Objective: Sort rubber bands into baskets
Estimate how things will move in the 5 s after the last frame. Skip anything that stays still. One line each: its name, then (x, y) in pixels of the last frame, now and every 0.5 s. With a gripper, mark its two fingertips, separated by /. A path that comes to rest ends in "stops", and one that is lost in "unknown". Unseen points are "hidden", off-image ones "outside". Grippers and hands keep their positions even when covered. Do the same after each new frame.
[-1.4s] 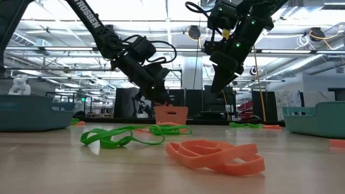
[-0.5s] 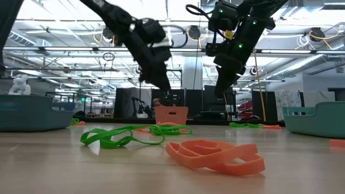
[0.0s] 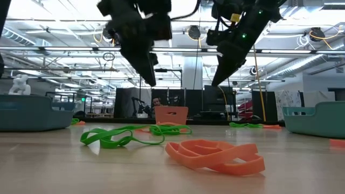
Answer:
orange rubber band: (209, 151) (209, 151) (209, 151) (209, 151) (209, 151) (208, 151) (206, 150) (204, 149) (199, 147) (193, 146) (191, 145)
robot's left gripper: (153, 85)/(150, 82) (58, 73)/(49, 62) (173, 45)/(166, 36) (210, 112)/(205, 107) (212, 137)/(209, 138) (210, 147)/(206, 148) (224, 127)/(221, 125) (204, 143)/(200, 143) (195, 148)/(191, 149) (199, 143)/(198, 144) (197, 65)/(197, 65)
robot's right gripper: (213, 85)/(215, 85) (205, 71)/(203, 73) (225, 70)/(221, 74) (237, 54)/(231, 62) stops

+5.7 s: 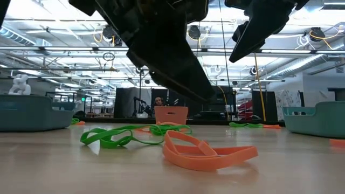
orange rubber band: (191, 145) (191, 146) (190, 148) (187, 99) (183, 59) (175, 83) (171, 99) hidden hidden hidden hidden
robot's left gripper: (207, 102)/(209, 95) (196, 144)/(202, 141) (187, 149)/(186, 150) (188, 136)/(188, 136) (186, 56)/(186, 56) (176, 77)/(176, 77) (171, 99)/(171, 99) (171, 101)/(172, 101) (169, 101)/(171, 101) (127, 78)/(128, 79) (115, 99)/(115, 96)
robot's right gripper: (237, 54)/(231, 61) (237, 54)/(231, 61) (236, 53)/(231, 61) (237, 54)/(231, 61) (231, 58)/(226, 61) (205, 55)/(205, 54) (188, 73)/(188, 72) (192, 86)/(192, 86) (188, 81)/(188, 81) (191, 84)/(191, 85) (193, 87)/(193, 87)

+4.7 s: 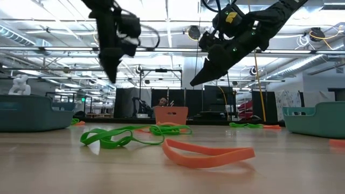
orange rubber band: (157, 128) (157, 128) (157, 128) (157, 125) (156, 118) (169, 94) (170, 101) (175, 105) hidden hidden hidden
robot's left gripper: (113, 84)/(114, 84) (136, 96)/(134, 92) (154, 114)/(150, 115) (150, 130)/(146, 131) (154, 117)/(154, 117) (168, 85)/(168, 85) (169, 98)/(169, 98) (174, 100)/(175, 101) (169, 93)/(171, 95) (159, 76)/(161, 77) (161, 59)/(163, 58)
robot's right gripper: (191, 84)/(191, 84) (193, 86)/(193, 87) (192, 86)/(192, 86) (192, 86)/(192, 86) (192, 86)/(192, 86) (193, 87)/(193, 87) (200, 90)/(200, 90) (206, 95)/(207, 95) (210, 91)/(210, 91) (221, 98)/(221, 98) (262, 90)/(262, 90)

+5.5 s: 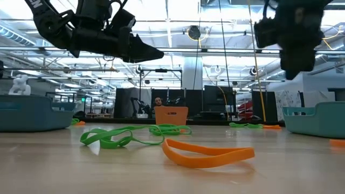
orange rubber band: (342, 143) (342, 143) (339, 141) (302, 124) (265, 108) (228, 91) (223, 92) (219, 93) (211, 93) (189, 88) (173, 102)
robot's left gripper: (163, 56)/(164, 54) (163, 55)/(164, 54) (163, 55)/(164, 54) (163, 56)/(164, 54) (164, 56)/(164, 53) (192, 70)/(191, 62) (207, 88)/(207, 80) (207, 91)/(208, 84) (206, 91)/(206, 91) (188, 81)/(188, 81) (170, 102)/(170, 102)
robot's right gripper: (289, 79)/(289, 79) outside outside outside (305, 92)/(305, 92) (223, 83)/(223, 83) (212, 85)/(212, 85) (212, 85)/(212, 85) (212, 85)/(212, 85) (230, 80)/(229, 79) (242, 87)/(244, 86)

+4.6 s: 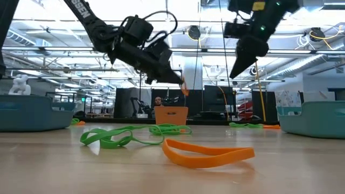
orange rubber band: (184, 87) (170, 106) (172, 105) (170, 105) (171, 104) (173, 101) hidden hidden hidden hidden hidden
robot's left gripper: (182, 83)/(183, 83) (172, 101)/(172, 101) (176, 96)/(176, 96) (173, 99)/(176, 97) (172, 99)/(177, 95) (170, 98)/(175, 95) (169, 104)/(174, 101) (173, 85)/(177, 81) (178, 65)/(181, 59) (175, 71)/(178, 66) (175, 70)/(178, 66)
robot's right gripper: (231, 78)/(231, 77) (243, 89)/(245, 89) (243, 91)/(244, 90) (243, 91)/(244, 91) (244, 92)/(245, 91) (243, 92)/(244, 91) (243, 92)/(244, 91) (247, 92)/(249, 91) (259, 116)/(262, 115) (261, 125)/(263, 124) (261, 126)/(262, 126)

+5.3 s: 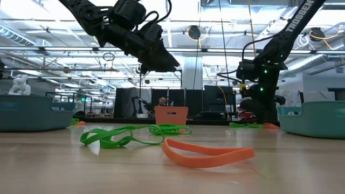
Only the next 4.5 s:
orange rubber band: (271, 126) (246, 105) (222, 85) (215, 78) (212, 76) (210, 77) (210, 79) (206, 81) (203, 84) (200, 86)
robot's left gripper: (176, 70)/(178, 65) (179, 70)/(181, 65) (197, 76)/(200, 69) (201, 80)/(203, 71) (202, 78)/(204, 69) (203, 77)/(205, 68) (203, 77)/(205, 68) (205, 75)/(207, 67) (206, 72)/(206, 72) (193, 82)/(193, 82)
robot's right gripper: (259, 125)/(259, 125) (251, 113)/(251, 113) (217, 81)/(217, 81) (209, 71)/(209, 71) (208, 71)/(208, 71) (204, 71)/(204, 71) (204, 70)/(204, 70) (203, 68)/(203, 68) (203, 67)/(203, 67) (211, 73)/(212, 77)

